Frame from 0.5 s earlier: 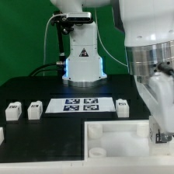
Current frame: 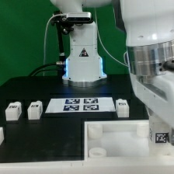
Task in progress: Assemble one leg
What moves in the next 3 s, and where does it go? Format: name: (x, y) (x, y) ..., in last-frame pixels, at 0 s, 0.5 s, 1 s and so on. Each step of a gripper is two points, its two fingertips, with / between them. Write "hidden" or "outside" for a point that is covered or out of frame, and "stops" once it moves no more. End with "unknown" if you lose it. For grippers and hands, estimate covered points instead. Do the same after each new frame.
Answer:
white square tabletop: (128, 141) (128, 141) (128, 141) (127, 141) (127, 141) (127, 139) (127, 137)
gripper: (158, 126)/(172, 141) (150, 127)/outside (134, 137)/(170, 132) (140, 136)/(169, 132) (148, 133)/(164, 135) (152, 129)/(161, 136) (157, 129)/(156, 137)

